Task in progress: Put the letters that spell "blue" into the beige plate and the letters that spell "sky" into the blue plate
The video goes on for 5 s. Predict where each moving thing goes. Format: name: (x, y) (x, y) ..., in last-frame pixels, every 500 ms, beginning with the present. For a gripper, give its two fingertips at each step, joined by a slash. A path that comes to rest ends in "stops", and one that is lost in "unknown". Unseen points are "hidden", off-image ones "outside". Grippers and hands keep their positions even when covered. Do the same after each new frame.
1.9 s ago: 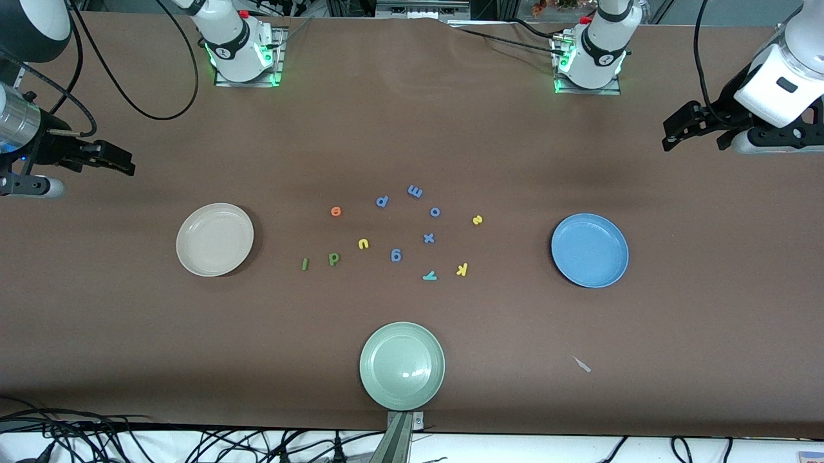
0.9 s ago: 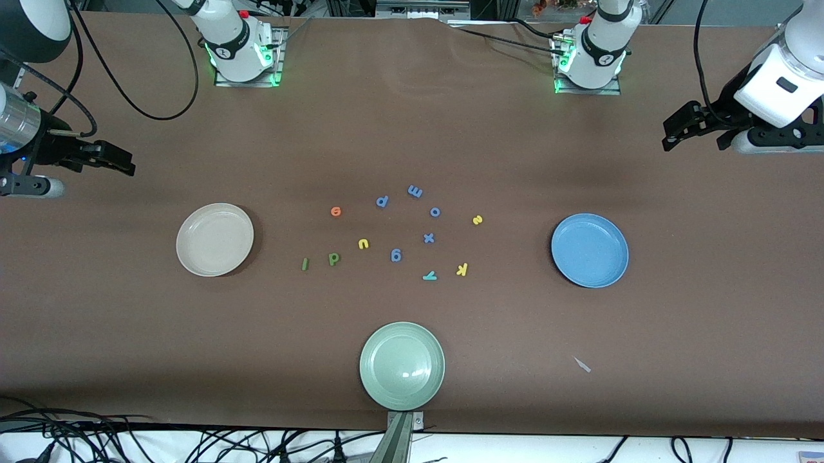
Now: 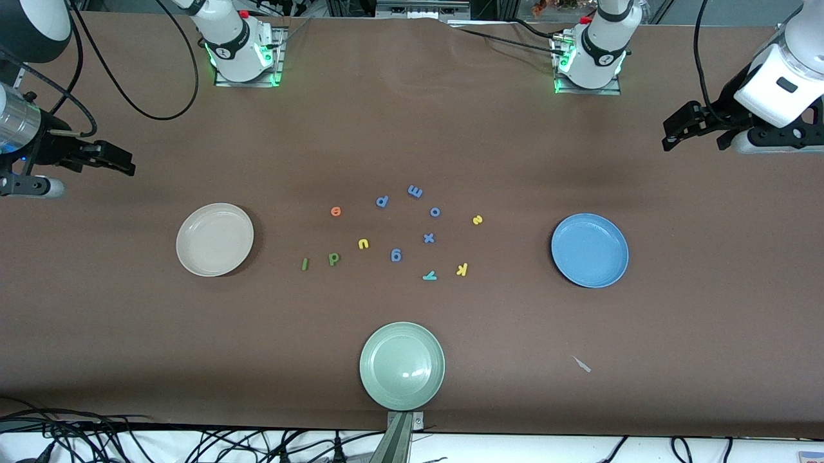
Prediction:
green letter l: (305, 264) (305, 264) (305, 264) (305, 264) (305, 264) (305, 264) (305, 264) (305, 264) (305, 264) (287, 268) hidden
robot's left gripper: (666, 145)/(717, 143) (666, 145)/(717, 143) (666, 145)/(717, 143) (666, 145)/(717, 143) (666, 145)/(717, 143) (666, 145)/(717, 143) (657, 150)/(708, 148) (581, 196)/(625, 201) (491, 226)/(528, 240) (470, 252)/(501, 271) (457, 260)/(487, 276)
robot's right gripper: (84, 168)/(131, 171) (84, 168)/(131, 171) (85, 168)/(132, 172) (122, 187)/(168, 187) (194, 225)/(236, 220) (254, 247)/(290, 247) (279, 259)/(312, 262) (294, 258)/(321, 262) (302, 263)/(306, 264) (284, 265)/(287, 265) (236, 253)/(240, 253)

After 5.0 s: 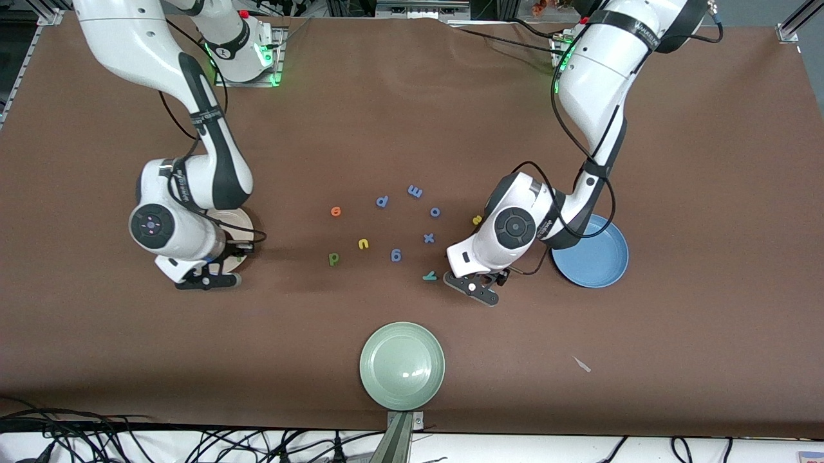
robot's left gripper: (457, 260)/(488, 275) (451, 262)/(471, 271) (465, 268)/(473, 272) (517, 260)/(527, 263) (567, 251)/(577, 255) (579, 247)/(588, 251) (570, 243)/(599, 256) (553, 248)/(587, 264) (538, 251)/(574, 266) (495, 258)/(532, 269) (440, 266)/(470, 286)
robot's right gripper: (237, 254)/(241, 253) (220, 244)/(226, 243) (234, 241)/(266, 239) (287, 242)/(321, 242) (307, 256)/(341, 255) (309, 260)/(342, 259) (319, 262)/(339, 261) (322, 263)/(332, 263) (268, 265)/(278, 263) (220, 248)/(230, 245) (220, 241)/(250, 235)

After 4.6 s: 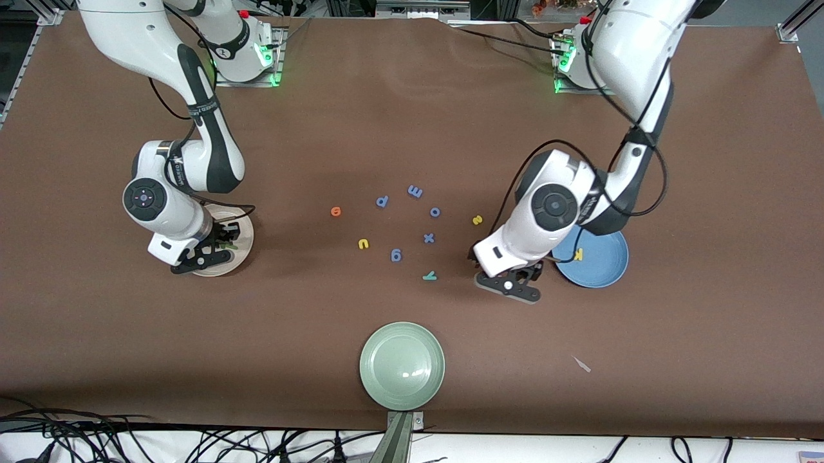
orange letter e: (336, 211) hidden hidden (336, 211) (336, 211) (335, 212) (335, 212) hidden hidden hidden (220, 250)
teal letter y: (430, 275) hidden hidden hidden hidden hidden hidden hidden hidden hidden (572, 246)
robot's left gripper: (479, 262)/(516, 274) (428, 263)/(455, 286) (421, 263)/(441, 284) (425, 270)/(438, 285) (431, 278)/(434, 281) (439, 280)/(442, 283) (503, 266)/(506, 269) (568, 248)/(571, 251) (567, 232)/(581, 245) (522, 216)/(554, 233) (480, 208)/(510, 225)
robot's right gripper: (218, 245)/(229, 242) (233, 237)/(267, 232) (289, 219)/(323, 221) (313, 209)/(346, 212) (317, 210)/(348, 213) (324, 211)/(345, 213) (330, 214)/(340, 214) (287, 226)/(298, 226) (228, 239)/(238, 238) (220, 244)/(249, 243) (280, 242)/(315, 243)

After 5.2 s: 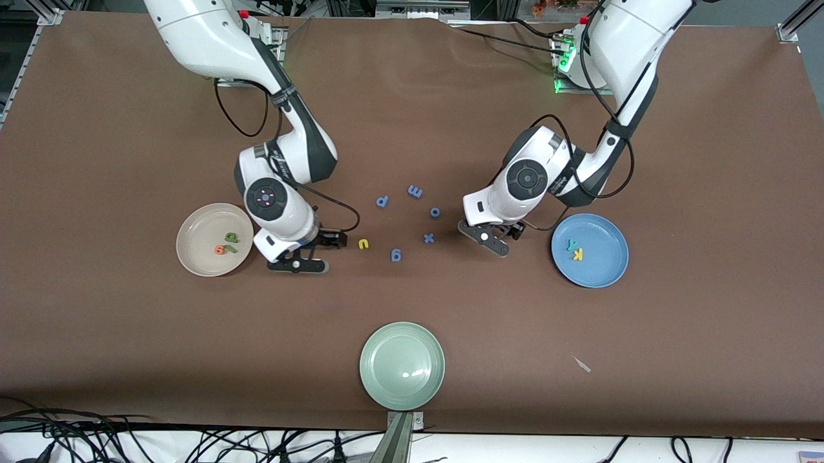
yellow letter u: (363, 243) (363, 243) (363, 243) (359, 245) (335, 254) hidden hidden hidden hidden (197, 243) (197, 243)
robot's left gripper: (476, 211)/(505, 229) (474, 212)/(498, 229) (470, 208)/(489, 223) (478, 216)/(484, 221) (529, 231)/(536, 237) (595, 232)/(601, 239) (608, 235)/(621, 250) (603, 221)/(635, 247) (625, 197)/(669, 217) (657, 177)/(708, 186) (673, 170)/(725, 176)
robot's right gripper: (301, 244)/(336, 246) (337, 242)/(370, 242) (346, 241)/(379, 240) (359, 242)/(371, 241) (346, 252)/(355, 252) (272, 254)/(281, 254) (210, 243)/(220, 242) (185, 235)/(206, 235) (186, 239)/(225, 236) (183, 226)/(224, 223) (178, 215)/(223, 209)

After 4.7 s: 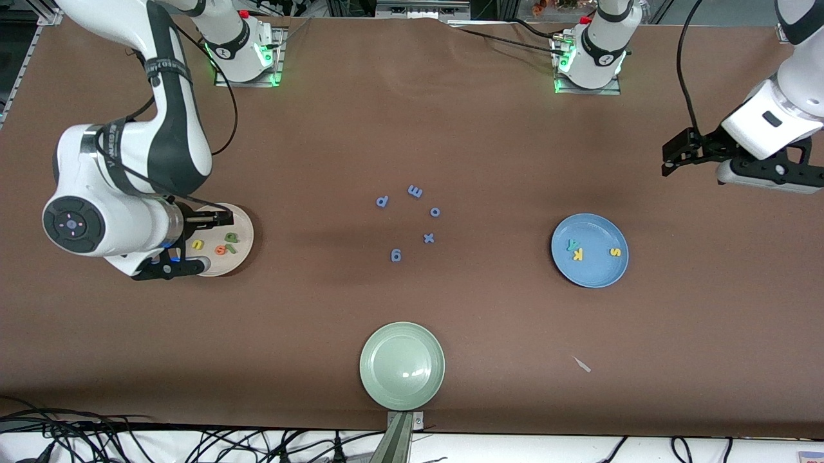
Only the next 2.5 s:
robot's right gripper: (183, 223)/(225, 219) (172, 201)/(217, 195) (105, 173)/(156, 173) (82, 149)/(131, 153) (77, 150)/(125, 155) (80, 156)/(128, 160)

